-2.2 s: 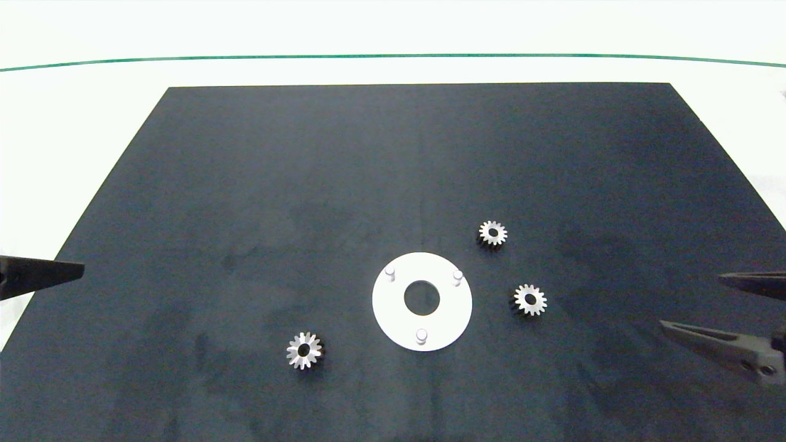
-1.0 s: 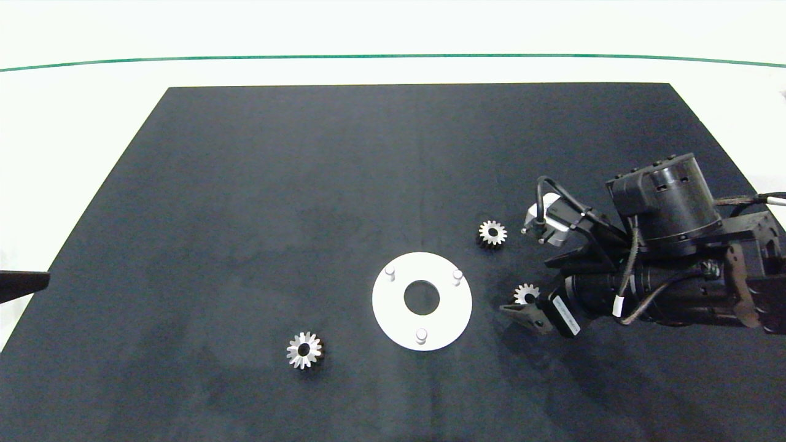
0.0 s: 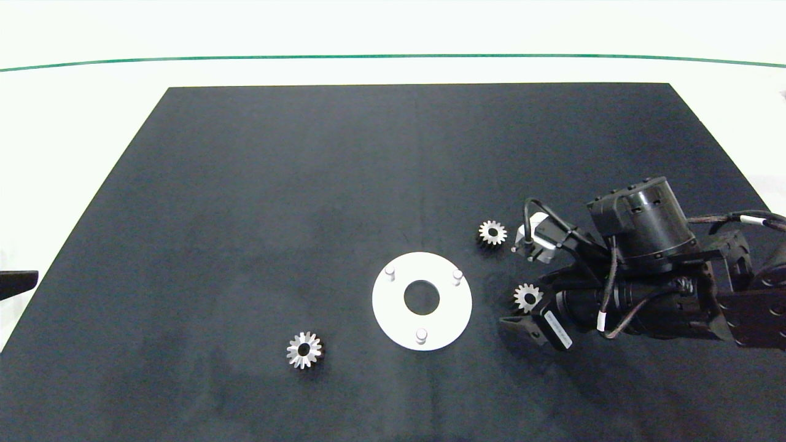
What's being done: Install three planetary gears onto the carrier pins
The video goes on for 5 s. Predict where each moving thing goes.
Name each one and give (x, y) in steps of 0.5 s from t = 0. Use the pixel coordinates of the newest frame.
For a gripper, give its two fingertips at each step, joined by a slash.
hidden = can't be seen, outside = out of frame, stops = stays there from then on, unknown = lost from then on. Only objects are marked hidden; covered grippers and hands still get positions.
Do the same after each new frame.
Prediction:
small metal gear: (529, 301) (529, 301) (527, 298) (527, 297) (524, 300) (486, 306) (438, 316) (423, 323) (420, 327) stops
robot's left gripper: outside/(30, 280) outside/(24, 280) outside/(22, 280) outside/(18, 280) outside/(18, 280) outside/(16, 281) stops
robot's right gripper: (506, 316)/(543, 277) (511, 312)/(541, 281) (513, 305)/(537, 281) (515, 304)/(533, 286) (519, 303)/(529, 292) (482, 305)/(490, 295) (425, 316)/(433, 305) (412, 327)/(419, 316) (414, 329)/(422, 318) (416, 332)/(423, 322) (418, 335)/(426, 324)

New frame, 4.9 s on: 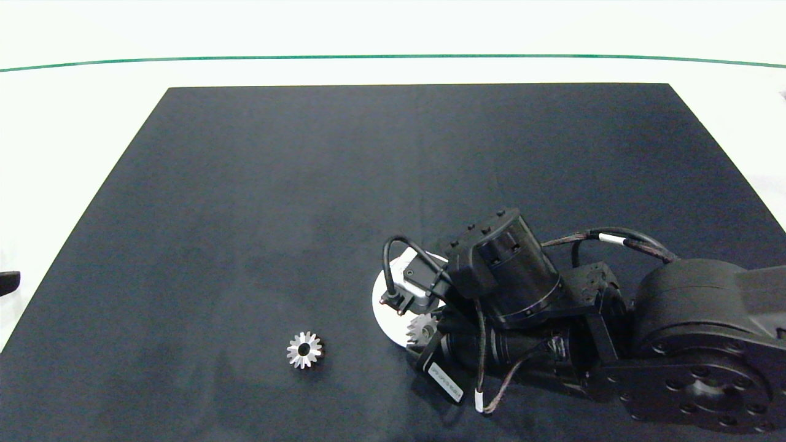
robot's right gripper: (418, 335)/(425, 324) (416, 332)/(424, 321) (417, 327)/(425, 317) (419, 333)/(426, 323) (419, 333)/(426, 322) (421, 328)/(428, 317) (410, 342)/(434, 305) (402, 357)/(444, 291) (438, 294)/(490, 244) (478, 225)/(535, 200) (473, 234)/(521, 213)

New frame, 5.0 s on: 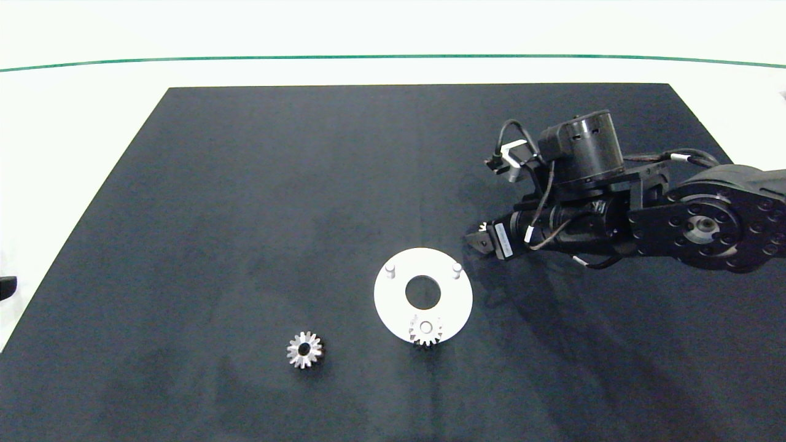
small metal gear: (493, 235) (493, 235) (493, 235) (494, 233) (495, 233) (481, 243) (467, 255) (465, 259) (459, 258) (459, 261) (457, 266)
robot's right gripper: (473, 234)/(521, 213) (474, 237)/(514, 220) (481, 234)/(511, 221) (484, 234)/(507, 224) (488, 234)/(502, 228) (464, 243)/(477, 236) (461, 257)/(474, 249) (458, 261)/(471, 253) (452, 260)/(464, 253) (451, 264)/(463, 256) (429, 278)/(483, 244)

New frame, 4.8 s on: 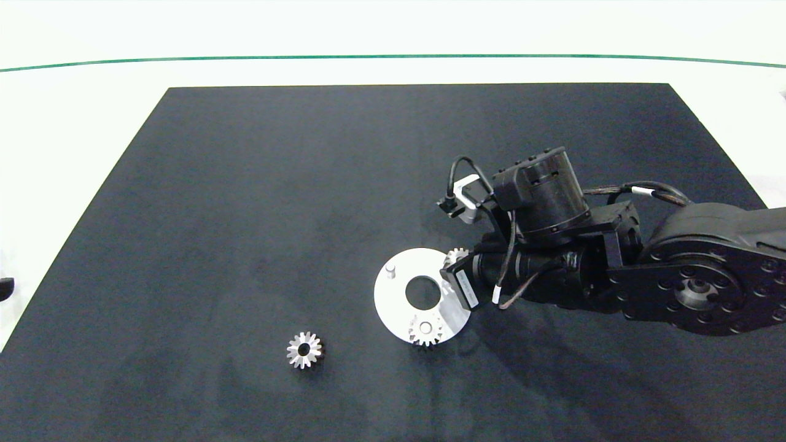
small metal gear: (305, 351) (305, 351) (305, 351) (305, 351) (305, 351) (305, 351) (305, 351) (305, 350) (310, 338) (315, 326) (325, 303)
robot's left gripper: outside/(3, 289) outside/(10, 295) (56, 298)/(128, 356) (202, 323)/(261, 389) (276, 332)/(329, 393) (289, 330)/(338, 381) (293, 333)/(333, 374) (297, 336)/(330, 367) (299, 341)/(324, 365) (305, 345)/(323, 360) (322, 298)/(332, 306)
robot's right gripper: (429, 278)/(483, 244) (441, 271)/(497, 237) (564, 298)/(633, 252) (660, 310)/(731, 249) (690, 305)/(761, 241) (686, 308)/(757, 244) (686, 307)/(757, 243) (686, 306)/(757, 243) (687, 306)/(758, 243) (687, 307)/(758, 243) (697, 305)/(768, 241)

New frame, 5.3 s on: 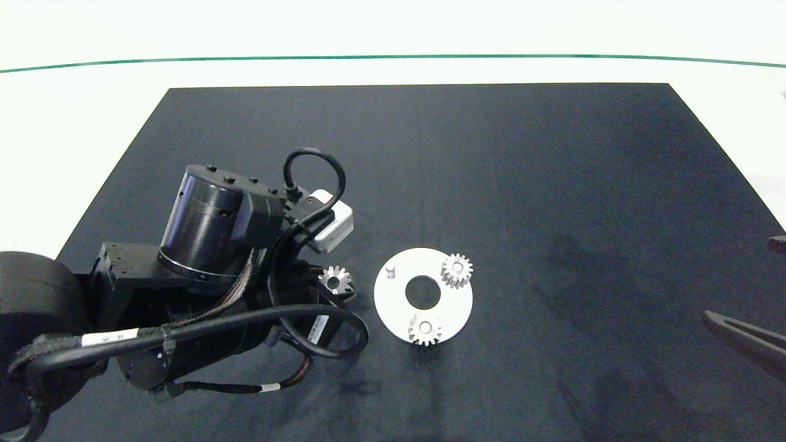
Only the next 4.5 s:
small metal gear: (334, 284) (380, 270) (385, 265) (386, 262) (388, 259) (390, 261) (393, 262) (393, 269) stops
robot's left gripper: (332, 283)/(342, 291) (377, 269)/(387, 278) (387, 269)/(395, 277) (384, 258)/(392, 267) (387, 259)/(395, 267) (393, 260)/(401, 268) (373, 242)/(423, 291) (372, 247)/(421, 296) (346, 226)/(399, 273) (127, 212)/(213, 251)
robot's right gripper: (710, 307)/(779, 239) (740, 316)/outside (749, 316)/outside (750, 315)/outside (750, 315)/outside (751, 315)/outside (751, 315)/outside (751, 315)/outside (756, 315)/outside outside

